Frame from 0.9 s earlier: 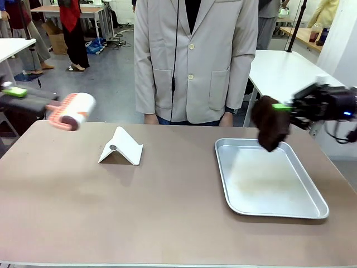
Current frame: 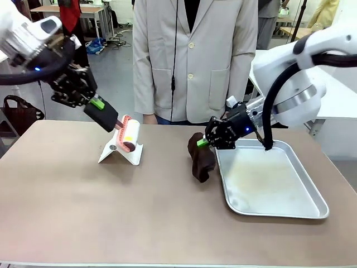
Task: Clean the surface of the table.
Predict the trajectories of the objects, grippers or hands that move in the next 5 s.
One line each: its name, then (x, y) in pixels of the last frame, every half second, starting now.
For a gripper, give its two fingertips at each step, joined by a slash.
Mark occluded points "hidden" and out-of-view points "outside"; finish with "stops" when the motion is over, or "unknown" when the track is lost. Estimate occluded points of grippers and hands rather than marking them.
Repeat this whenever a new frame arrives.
pink lint roller with black handle: (115, 125) (122, 132) (127, 137) (127, 141) stops
rolled dark brown towel: (202, 157) (203, 160) (204, 160) (203, 160) (200, 163) (199, 164) (200, 165) stops
robot's left gripper: (103, 109)/(97, 112) (119, 126)/(113, 129) (117, 120)/(112, 123) (119, 127)/(113, 129) (120, 127)/(114, 129) (123, 124)/(109, 129) (121, 122)/(103, 129) (114, 114)/(91, 123) (91, 100)/(71, 115) (47, 104)/(37, 127) (13, 102)/(18, 131)
robot's right gripper: (200, 148)/(198, 146) (203, 152)/(201, 150) (203, 152)/(201, 150) (201, 152)/(199, 150) (198, 155)/(196, 153) (204, 160)/(191, 149) (208, 162)/(190, 147) (206, 160)/(189, 145) (219, 153)/(201, 136) (238, 145)/(227, 121) (276, 145)/(280, 116)

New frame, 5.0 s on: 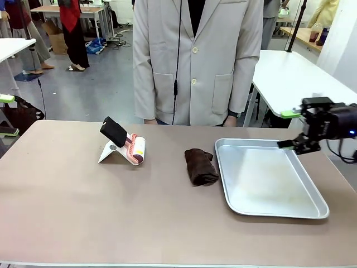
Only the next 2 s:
robot's right gripper: (276, 145)/(280, 116) (308, 149)/(317, 121) stops

